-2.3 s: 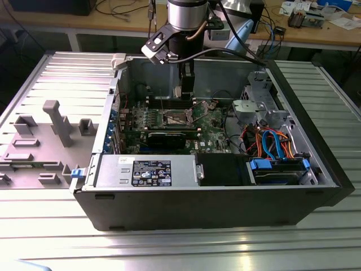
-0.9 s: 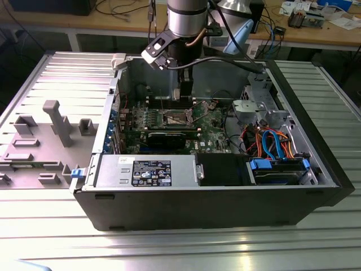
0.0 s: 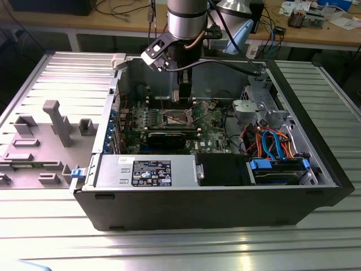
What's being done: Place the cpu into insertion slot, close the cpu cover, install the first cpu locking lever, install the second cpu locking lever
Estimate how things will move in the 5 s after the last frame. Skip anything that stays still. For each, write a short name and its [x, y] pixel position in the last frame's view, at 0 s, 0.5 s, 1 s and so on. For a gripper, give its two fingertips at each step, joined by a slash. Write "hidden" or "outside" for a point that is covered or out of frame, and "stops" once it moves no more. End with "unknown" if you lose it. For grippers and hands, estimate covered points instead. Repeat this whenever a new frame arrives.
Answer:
square silver CPU: [181, 96] [181, 96] [181, 97] [181, 99] [180, 101] [180, 103] [180, 104] [180, 105] stops
gripper: [183, 103]/[182, 92] [183, 103]/[182, 92] [183, 103]/[182, 92] [182, 106]/[182, 95] [182, 108]/[181, 97] [181, 110]/[180, 99] [181, 111]/[180, 100] [181, 112]/[180, 100] stops

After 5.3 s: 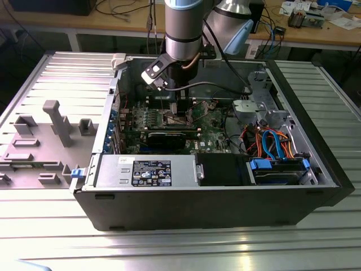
square silver CPU: [179, 108] [179, 111] [179, 112] [179, 113] [179, 113] [179, 114] stops
gripper: [180, 116]/[179, 105] [180, 118]/[179, 107] [180, 120]/[179, 109] [180, 120]/[179, 109] [180, 120]/[179, 109] [180, 121]/[179, 110] stops

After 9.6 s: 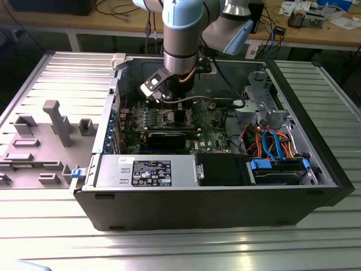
gripper: [178, 124]/[177, 112] [178, 123]/[177, 111] [178, 122]/[177, 109] [178, 118]/[177, 110] [177, 115]/[177, 113] [177, 114]/[177, 114] stops

